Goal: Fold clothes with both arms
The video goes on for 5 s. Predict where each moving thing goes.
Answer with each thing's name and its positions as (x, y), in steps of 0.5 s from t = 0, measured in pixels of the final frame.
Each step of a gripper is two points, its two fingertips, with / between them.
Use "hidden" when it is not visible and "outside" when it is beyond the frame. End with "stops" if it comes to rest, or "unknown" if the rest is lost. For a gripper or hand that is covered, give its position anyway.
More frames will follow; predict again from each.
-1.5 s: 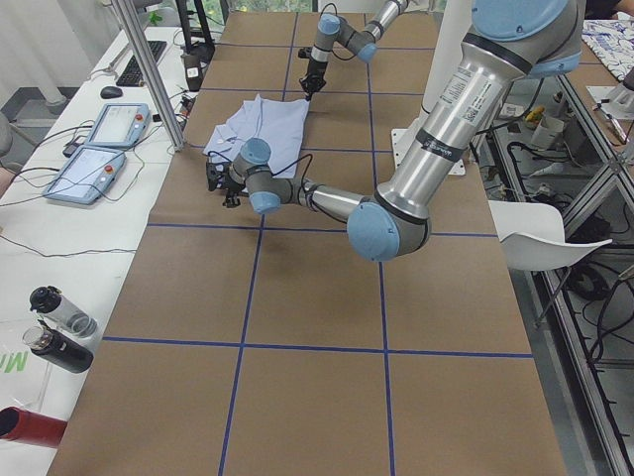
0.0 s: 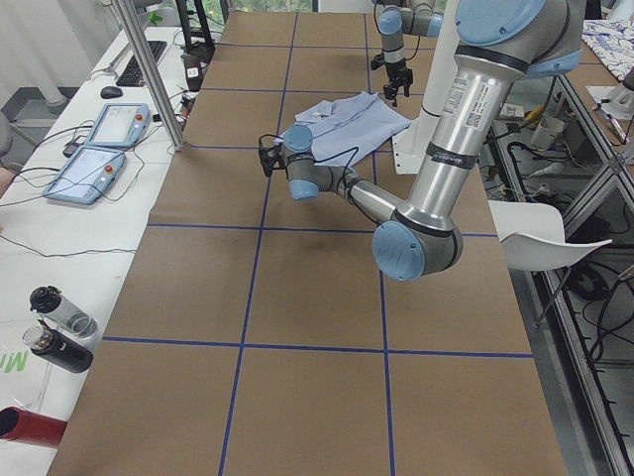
light blue shirt: (343, 131) (343, 131) (343, 131) (343, 131) (341, 132) (338, 134) (317, 141) (299, 148) stops
robot's left gripper: (287, 178)/(283, 162) (316, 184)/(310, 170) (327, 183)/(320, 170) (326, 182)/(321, 172) (322, 180)/(321, 177) (307, 180)/(307, 180) (258, 174)/(258, 174) (232, 166)/(232, 165) (220, 176)/(219, 163) (243, 185)/(242, 168) (251, 188)/(248, 170)
robot's right gripper: (398, 106)/(408, 98) (349, 91)/(367, 85) (329, 91)/(346, 86) (328, 92)/(345, 87) (327, 91)/(345, 87) (326, 91)/(344, 86) (325, 90)/(342, 85) (319, 88)/(337, 85) (316, 101)/(333, 98) (341, 119)/(351, 111) (362, 129)/(360, 114)

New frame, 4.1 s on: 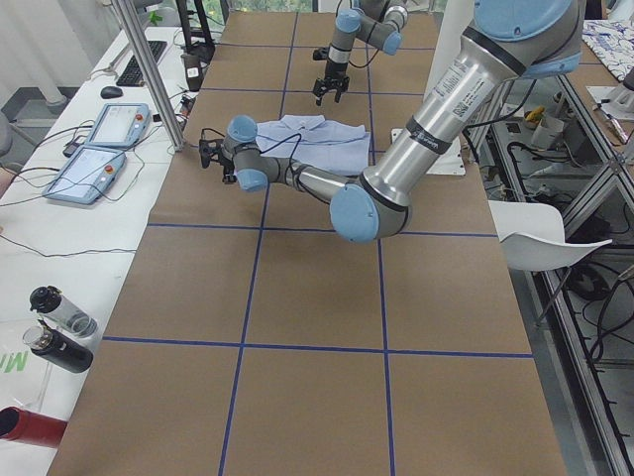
robot's left gripper: (225, 180)/(224, 165) (247, 185)/(245, 169) (251, 189)/(249, 171) stops
robot's right gripper: (319, 105)/(336, 102) (349, 123)/(356, 112) (363, 131)/(359, 115) (362, 139)/(357, 122) (362, 138)/(357, 121) (364, 129)/(358, 112) (365, 117)/(358, 100) (356, 121)/(350, 105) (347, 136)/(341, 119) stops

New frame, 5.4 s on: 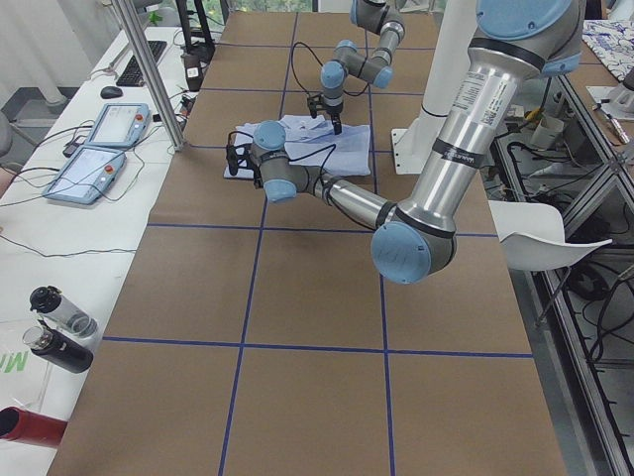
robot's right gripper: (337, 132)/(332, 116) (333, 121)/(329, 105) (336, 112)/(332, 95) (340, 117)/(345, 102) (341, 124)/(355, 116) (344, 123)/(360, 120) (352, 127)/(367, 124) (354, 130)/(369, 127) (351, 130)/(364, 127) (353, 131)/(364, 129) (359, 131)/(361, 131)

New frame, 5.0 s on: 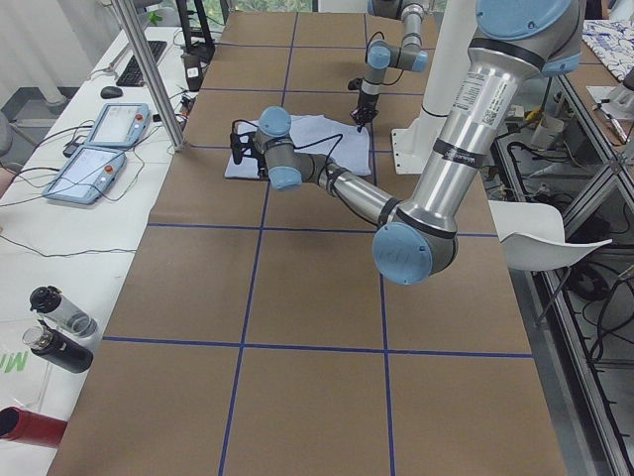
robot's left gripper: (260, 174)/(257, 157) (262, 170)/(258, 152) (299, 160)/(293, 144) (344, 166)/(337, 152) (360, 174)/(354, 162) (367, 176)/(361, 167) (369, 174)/(365, 168) (369, 171)/(369, 171) (377, 149)/(377, 149) (354, 135)/(354, 134) (317, 134)/(317, 134)
robot's right gripper: (359, 131)/(361, 131) (360, 129)/(360, 128) (360, 126)/(360, 126) (360, 123)/(361, 123) (360, 123)/(361, 123) (361, 123)/(361, 123) (361, 123)/(361, 123) (361, 122)/(362, 122) (358, 108)/(359, 108) (334, 96)/(335, 96) (300, 98)/(301, 98)

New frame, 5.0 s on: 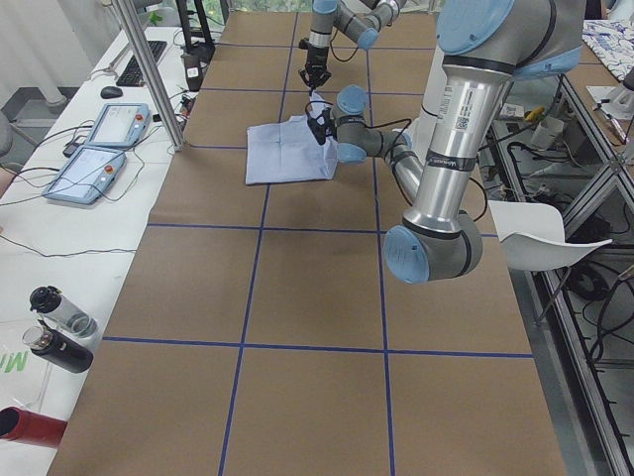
light blue shirt: (293, 148) (283, 147) (272, 146) (262, 145) stops
robot's left gripper: (320, 134)/(320, 134) (288, 142)/(288, 142) (263, 151)/(263, 151) (249, 157)/(249, 157) (223, 166)/(220, 158) (217, 169)/(211, 152) (225, 185)/(224, 167) (224, 221)/(231, 203) (228, 270)/(241, 252) (233, 284)/(248, 265) (231, 300)/(252, 276)
robot's right gripper: (303, 98)/(304, 98) (275, 103)/(276, 103) (259, 109)/(260, 108) (249, 113)/(250, 113) (229, 109)/(240, 108) (217, 97)/(238, 96) (233, 80)/(251, 77) (260, 53)/(271, 46) (288, 32)/(292, 24) (306, 17)/(306, 9) (316, 17)/(315, 9)

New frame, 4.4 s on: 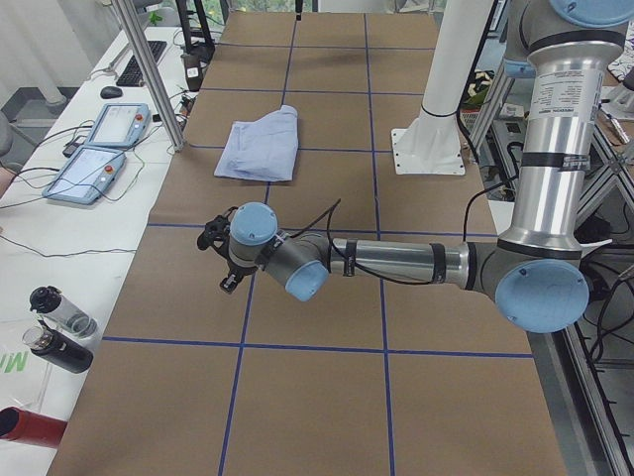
robot's left gripper: (232, 286)/(248, 267) (232, 294)/(251, 271) (237, 320)/(258, 291) (246, 334)/(264, 303) (251, 323)/(269, 292) (249, 312)/(268, 282) (253, 315)/(272, 284) (255, 318)/(273, 287) (257, 321)/(274, 290) (256, 339)/(274, 308) (263, 338)/(279, 306)
robot's right gripper: (303, 18)/(304, 10) (314, 17)/(314, 9) stops

